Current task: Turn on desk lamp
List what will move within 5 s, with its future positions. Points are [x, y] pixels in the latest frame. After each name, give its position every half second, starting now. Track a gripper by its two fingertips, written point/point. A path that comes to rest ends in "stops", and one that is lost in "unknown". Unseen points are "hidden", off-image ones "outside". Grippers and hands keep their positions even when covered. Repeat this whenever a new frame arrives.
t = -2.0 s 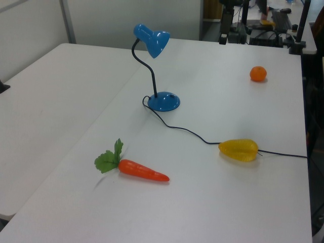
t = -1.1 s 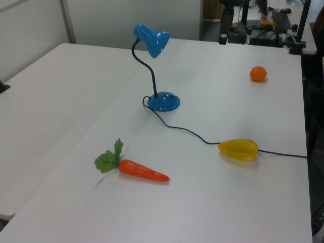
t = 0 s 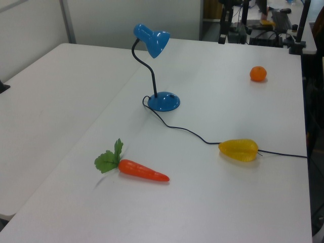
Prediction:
gripper: [221, 41]/[221, 43] [221, 42]/[221, 42] [221, 44]/[221, 44] [217, 55]/[217, 55] [210, 66]/[210, 66] [207, 74]/[207, 74] [196, 81]/[196, 81] [187, 85]/[187, 85] [181, 87]/[181, 87] [175, 90]/[175, 91] [172, 92]/[172, 92]

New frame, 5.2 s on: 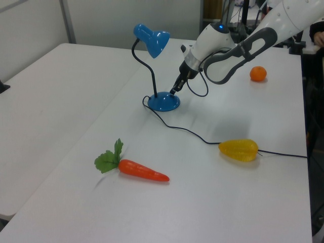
gripper: [172, 93]/[172, 93] [172, 94]/[172, 94] [171, 93]/[171, 93] [171, 93]/[171, 94] [171, 94]/[171, 94] [170, 94]/[170, 94] [170, 94]/[170, 94] [175, 92]/[175, 92] [197, 82]/[194, 90] [223, 56]/[217, 64] [239, 30]/[230, 36]

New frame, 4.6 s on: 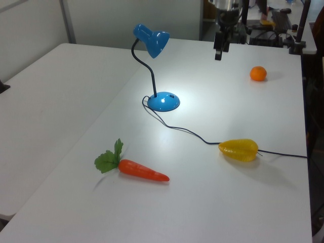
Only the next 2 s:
gripper: [225, 53]/[218, 60] [240, 28]/[231, 34] [236, 32]/[228, 40] [225, 35]/[222, 44] [223, 33]/[220, 41]

